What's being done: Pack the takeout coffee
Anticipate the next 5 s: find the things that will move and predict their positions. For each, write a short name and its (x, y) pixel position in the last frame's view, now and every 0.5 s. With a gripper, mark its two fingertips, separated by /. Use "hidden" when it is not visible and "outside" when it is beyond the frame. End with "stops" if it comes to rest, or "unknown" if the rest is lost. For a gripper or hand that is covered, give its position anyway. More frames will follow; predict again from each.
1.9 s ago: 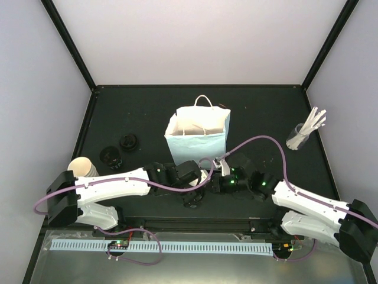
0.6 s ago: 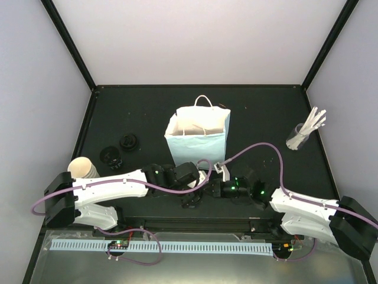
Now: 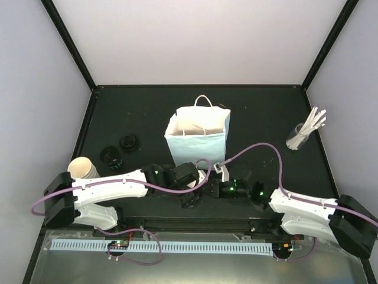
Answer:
left gripper: (184, 202)/(198, 198) (188, 201)/(203, 196) (191, 201)/(206, 194) (195, 204)/(210, 195) (192, 202)/(207, 192) (182, 191)/(193, 179) (170, 178)/(176, 165) (162, 169)/(165, 155) (162, 170)/(164, 156) (160, 171)/(164, 157) (157, 173)/(161, 158)
right gripper: (201, 196)/(202, 185) (216, 194)/(217, 183) (228, 193)/(228, 179) (230, 193)/(230, 179) (226, 192)/(226, 178) (215, 195)/(212, 181) (203, 200)/(195, 185) (191, 202)/(181, 188) (188, 202)/(178, 187) (187, 201)/(177, 186) (184, 202)/(173, 187)

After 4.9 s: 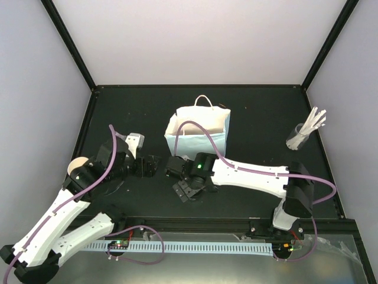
black lidded coffee cup: (193, 191) (193, 191) (193, 191) (193, 191) (193, 191) (193, 191) (193, 191) (193, 191) (193, 191) (194, 187) (198, 140)
left gripper: (158, 173)/(161, 157) (155, 175)/(159, 159) (156, 174)/(160, 159) (157, 174)/(160, 159) (157, 174)/(160, 159) (157, 175)/(161, 159) (157, 175)/(160, 159) (157, 175)/(160, 159) (157, 175)/(161, 160) (157, 175)/(161, 160) (166, 144)/(169, 131)
right gripper: (184, 202)/(173, 187) (184, 203)/(173, 189) (185, 201)/(175, 188) (187, 200)/(177, 187) (187, 199)/(176, 187) (187, 199)/(176, 185) (186, 198)/(176, 184) (188, 198)/(178, 186) (189, 198)/(179, 186) (193, 196)/(182, 183) (201, 153)/(196, 133)

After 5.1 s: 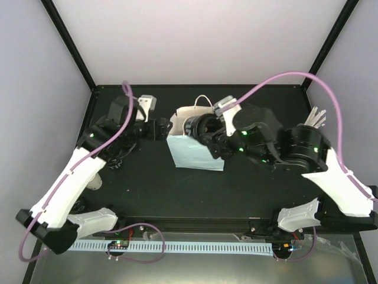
light blue paper bag: (198, 138) (198, 138) (198, 138) (199, 154) (200, 167) (201, 169) (201, 170) (201, 170) (202, 169) (203, 172) (199, 177)
black lidded coffee cup: (198, 127) (224, 105) (207, 123) (210, 146) (213, 165) (213, 165) (213, 165) (212, 165) (208, 169) (203, 176) (201, 178)
left gripper: (168, 135)/(172, 122) (177, 132)/(183, 117) (173, 137)/(181, 121) (170, 147)/(182, 133) (170, 159)/(185, 147) (179, 165)/(194, 156) (184, 163)/(198, 153) (187, 163)/(200, 153) (187, 164)/(200, 154) (186, 166)/(198, 157) (183, 171)/(194, 164)
right gripper: (204, 141)/(200, 118) (225, 118)/(223, 98) (210, 136)/(204, 117) (213, 158)/(207, 139) (216, 176)/(210, 157) (217, 176)/(210, 157) (216, 175)/(211, 156) (214, 176)/(211, 156) (208, 179)/(208, 160) (200, 186)/(204, 169) (198, 188)/(204, 172)

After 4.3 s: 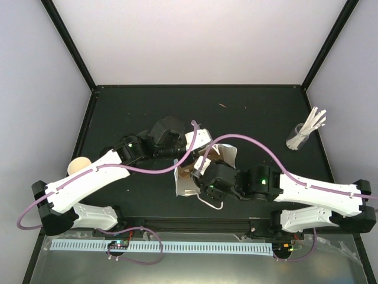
light blue paper bag: (204, 170) (200, 175) (196, 180) (192, 185) (195, 188) (197, 191) (199, 192) (198, 189) (199, 188) (200, 187) (201, 185)
left gripper: (187, 164)/(200, 155) (184, 170)/(195, 161) (182, 175)/(191, 168) (179, 181)/(187, 174) (180, 169)/(187, 161) (180, 156)/(188, 147) (183, 146)/(191, 136) (194, 147)/(201, 138) (194, 149)/(202, 142) (195, 150)/(203, 144) (197, 152)/(204, 146)
right gripper: (201, 185)/(204, 167) (199, 187)/(204, 171) (196, 189)/(204, 175) (193, 190)/(204, 179) (192, 191)/(205, 182) (191, 192)/(207, 186) (190, 192)/(208, 188) (190, 188)/(207, 185) (189, 188)/(207, 184) (190, 187)/(207, 182) (190, 185)/(207, 179)

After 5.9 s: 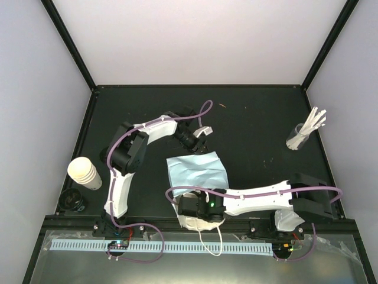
light blue paper bag: (198, 190) (199, 190) (199, 190) (200, 191) (202, 188) (204, 185) (205, 185) (206, 187) (207, 190) (206, 183) (204, 172)
brown cardboard cup carrier: hidden hidden hidden hidden hidden hidden hidden hidden (201, 188) (201, 184) (200, 180)
left gripper: (201, 154)/(207, 149) (202, 155)/(209, 150) (204, 155)/(210, 151) (205, 156)/(212, 151) (205, 155)/(212, 149) (204, 153)/(212, 147) (204, 153)/(212, 147) (202, 151)/(210, 145) (200, 150)/(207, 143) (187, 148)/(194, 140) (170, 145)/(177, 136)
right gripper: (190, 188)/(208, 185) (191, 188)/(209, 185) (192, 188)/(210, 185) (193, 188)/(211, 185) (195, 185)/(212, 182) (196, 183)/(214, 179) (197, 182)/(215, 178) (202, 191)/(220, 188) (208, 200)/(225, 199) (208, 195)/(225, 193) (206, 184)/(223, 182)

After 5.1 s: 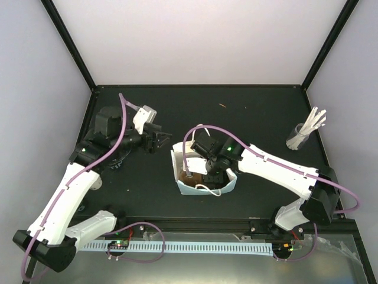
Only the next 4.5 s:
light blue paper bag: (204, 169) (205, 170) (206, 172) (202, 168) (200, 164) (199, 159) (200, 153) (201, 142) (198, 123) (191, 116)
black lidded coffee cup: (213, 177) (214, 177) (214, 177) (212, 173) (209, 168) (208, 161) (209, 153) (208, 146) (200, 115) hidden
brown cardboard cup carrier: (200, 179) (201, 179) (203, 179) (199, 177) (196, 172) (195, 167) (197, 161) (197, 155) hidden hidden
left gripper: (165, 144)/(172, 135) (170, 147)/(179, 140) (175, 151)/(186, 144) (173, 149)/(184, 143) (171, 146)/(181, 140) (170, 144)/(180, 138) (170, 142)/(179, 135) (171, 133)/(179, 124) (173, 118)/(180, 108) (162, 121)/(167, 106)
right gripper: (205, 180)/(223, 179) (206, 180)/(223, 178) (206, 179)/(224, 176) (209, 175)/(221, 169) (211, 172)/(212, 160) (219, 162)/(212, 149) (236, 144)/(228, 129) (239, 140)/(236, 123) (242, 150)/(239, 133) (242, 161)/(239, 144)

